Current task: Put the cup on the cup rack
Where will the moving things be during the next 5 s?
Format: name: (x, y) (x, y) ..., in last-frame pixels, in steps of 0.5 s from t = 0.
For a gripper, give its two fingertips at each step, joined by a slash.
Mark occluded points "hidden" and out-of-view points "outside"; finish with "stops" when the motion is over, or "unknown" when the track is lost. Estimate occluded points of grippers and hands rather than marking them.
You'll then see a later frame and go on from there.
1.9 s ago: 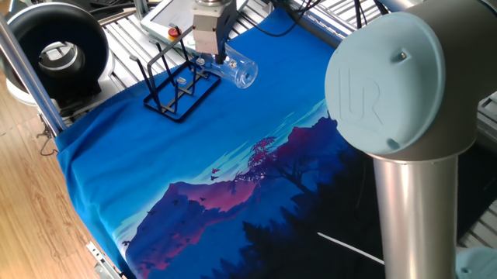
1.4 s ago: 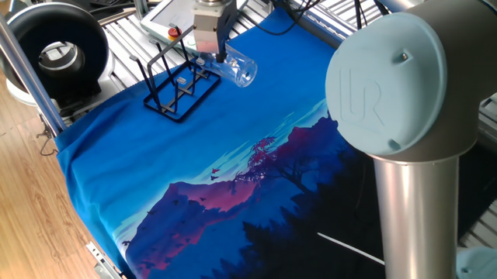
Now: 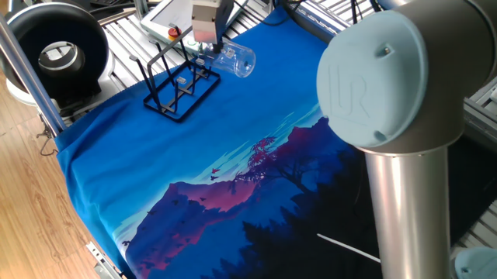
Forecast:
clear glass cup: (230, 58) (222, 53) (220, 52) (218, 51) (218, 51) (217, 50) (218, 50) (217, 46) (215, 37) (213, 35) (211, 34)
black wire cup rack: (176, 81) (173, 78) (172, 76) (172, 75) (172, 75) (172, 74) (172, 74) (173, 72) (174, 69) stops
gripper: (218, 49)/(219, 48) (208, 47)/(208, 45) (206, 45)/(206, 43) (206, 45)/(206, 43) (205, 43)/(206, 41) (203, 41)/(204, 39) (205, 41)/(206, 39) (205, 36)/(205, 34) (201, 28)/(201, 27) (195, 27)/(196, 25) (193, 30)/(193, 28)

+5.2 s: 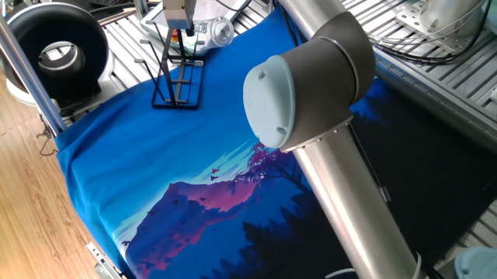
gripper: (192, 32)/(192, 30) (190, 35)/(191, 33) (188, 39)/(189, 38) (188, 39)/(189, 38) (185, 43)/(186, 38) (185, 47)/(186, 43) (185, 51)/(187, 42) (182, 56)/(184, 42) stops

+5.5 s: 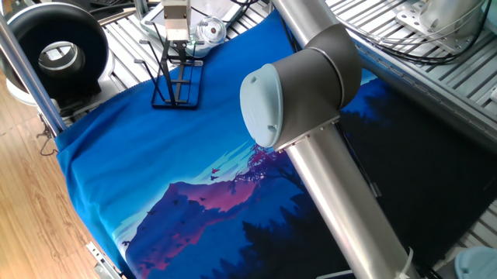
gripper: (182, 57)/(184, 41) (182, 56)/(184, 42) (189, 44)/(192, 30) (204, 22)/(211, 1) (204, 18)/outside (196, 18)/(208, 2) (196, 23)/(207, 12) (198, 22)/(209, 14) (214, 31)/(217, 30) (221, 49)/(223, 47) (221, 54)/(223, 53)

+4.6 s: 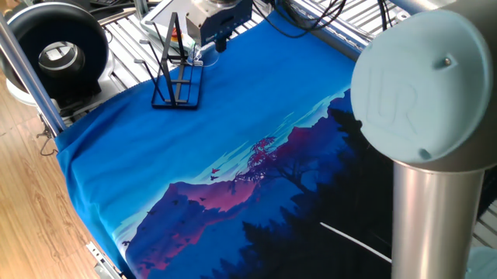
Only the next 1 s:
gripper: (221, 50)/(224, 49) (222, 55)/(225, 55) (227, 60)/(230, 59)

